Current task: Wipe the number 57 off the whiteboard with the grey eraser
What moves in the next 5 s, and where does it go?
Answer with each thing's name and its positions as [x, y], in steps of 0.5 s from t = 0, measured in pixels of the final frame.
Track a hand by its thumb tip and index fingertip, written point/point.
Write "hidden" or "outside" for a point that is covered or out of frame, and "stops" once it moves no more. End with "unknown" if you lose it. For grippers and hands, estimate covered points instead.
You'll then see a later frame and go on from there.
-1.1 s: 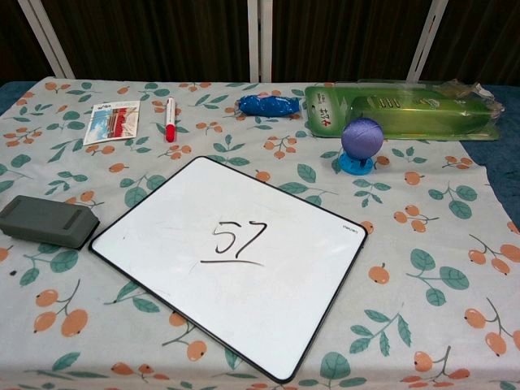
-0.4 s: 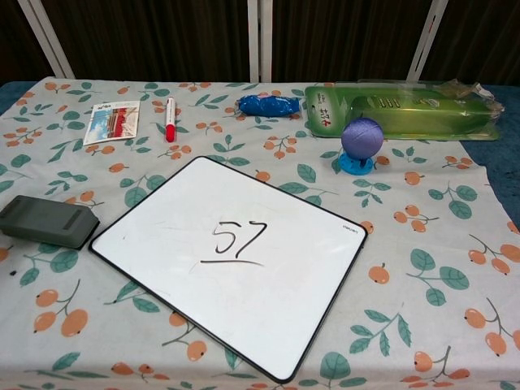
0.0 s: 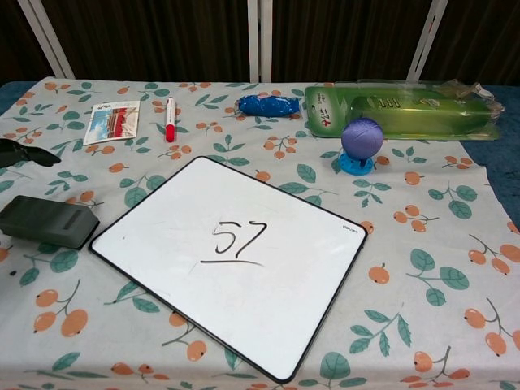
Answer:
grey eraser: [49, 221] [49, 221] [49, 221] [48, 221] [48, 223] [48, 221] [53, 213] [132, 223] [191, 241] [213, 253] [227, 225]
five-fingered robot hand: [0, 237]/[60, 161] [17, 250]/[71, 187] [30, 248]/[76, 198] [34, 241]/[70, 205] [35, 238]/[66, 207] [38, 236]/[66, 206] [44, 229]/[70, 198] [120, 238]/[149, 205] [178, 256]/[209, 224] [201, 267]/[232, 236] [219, 240]/[245, 209]

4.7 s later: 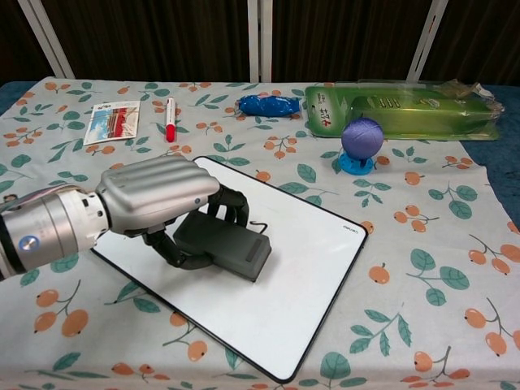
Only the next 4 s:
grey eraser: [222, 245] [231, 212] [231, 193] [251, 216] [246, 258] [187, 270] [109, 179] [54, 179] [54, 184]
five-fingered robot hand: [212, 259]/[241, 228] [224, 227]/[247, 196] [227, 207]/[247, 178] [245, 231]/[268, 201] [236, 272]/[266, 241] [174, 284]/[210, 253] [102, 195]/[128, 163] [52, 193]/[68, 164] [44, 193]/[83, 126]

